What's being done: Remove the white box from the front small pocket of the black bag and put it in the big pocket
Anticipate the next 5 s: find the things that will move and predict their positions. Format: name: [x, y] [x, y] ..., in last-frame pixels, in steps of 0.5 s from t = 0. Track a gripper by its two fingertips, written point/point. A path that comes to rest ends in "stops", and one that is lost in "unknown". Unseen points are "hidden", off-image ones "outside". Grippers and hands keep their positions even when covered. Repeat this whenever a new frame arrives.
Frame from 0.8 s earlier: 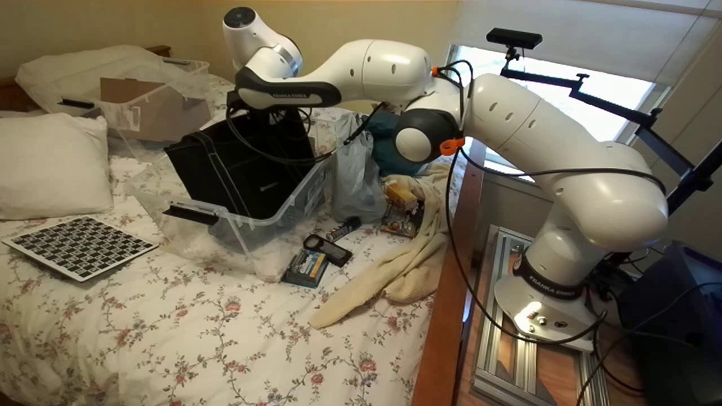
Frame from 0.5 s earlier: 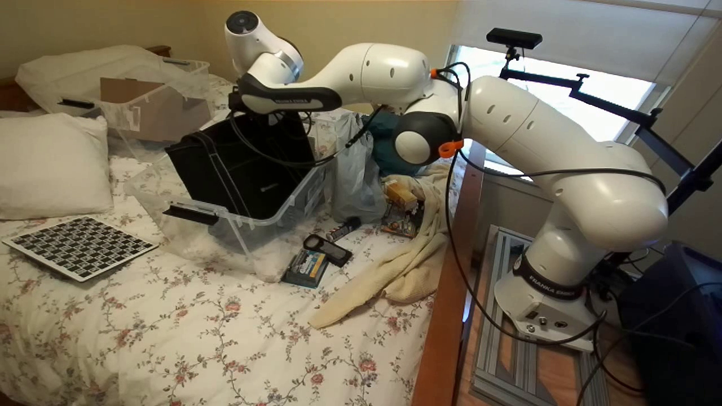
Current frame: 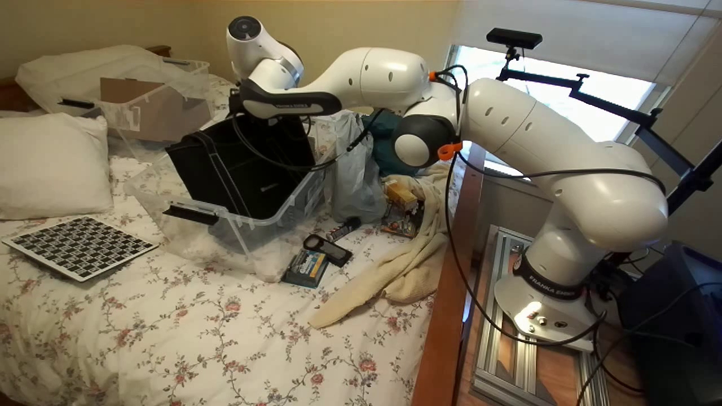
gripper: [264, 110]/[251, 109] [269, 104]/[242, 105] [267, 107]/[241, 112] [265, 113]/[240, 120] [263, 124]/[248, 129] [259, 125]/[257, 126] [263, 117]/[262, 117] [265, 112]/[264, 112] [271, 108]/[257, 111] [275, 106]/[249, 113] [270, 107]/[243, 114]

